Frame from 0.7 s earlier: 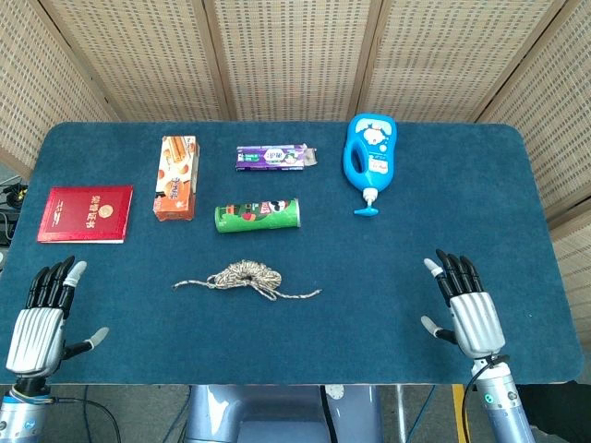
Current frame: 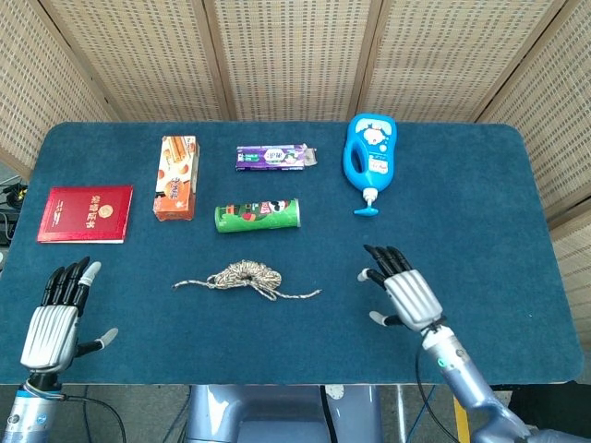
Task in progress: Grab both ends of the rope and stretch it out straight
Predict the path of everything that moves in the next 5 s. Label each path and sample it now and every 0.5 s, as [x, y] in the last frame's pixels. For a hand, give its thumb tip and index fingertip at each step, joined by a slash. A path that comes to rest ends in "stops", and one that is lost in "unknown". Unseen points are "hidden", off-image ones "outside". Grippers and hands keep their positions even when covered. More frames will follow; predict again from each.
left robot hand: [116, 330]/[99, 263] [119, 327]/[101, 260] [120, 327]/[103, 260] [120, 327]/[104, 261] [121, 327]/[106, 261] [140, 303]/[135, 258] [161, 286]/[160, 262] [172, 285]/[172, 268] [181, 286]/[181, 273] [185, 287]/[185, 277] [184, 284]/[184, 278]
right robot hand: [371, 314]/[360, 278] [323, 304]/[316, 286] [314, 300]/[308, 289] [313, 301]/[309, 292] stops

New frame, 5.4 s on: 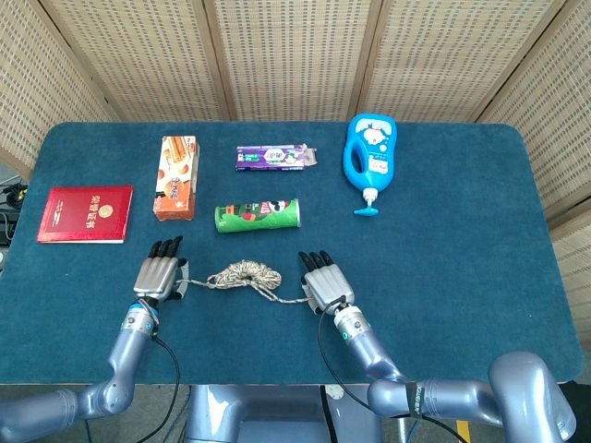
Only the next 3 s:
left robot hand: [186, 283]/[186, 278] [184, 282]/[184, 278] [165, 269]/[165, 263] [127, 251]/[126, 246] [111, 249]/[110, 244] [115, 260]/[110, 224] [102, 287]/[81, 224]
right robot hand: [309, 301]/[307, 295] [308, 300]/[307, 294] [315, 294]/[313, 289] [346, 280]/[344, 274] [378, 269]/[377, 263] [379, 274]/[373, 240] [400, 281]/[396, 223]

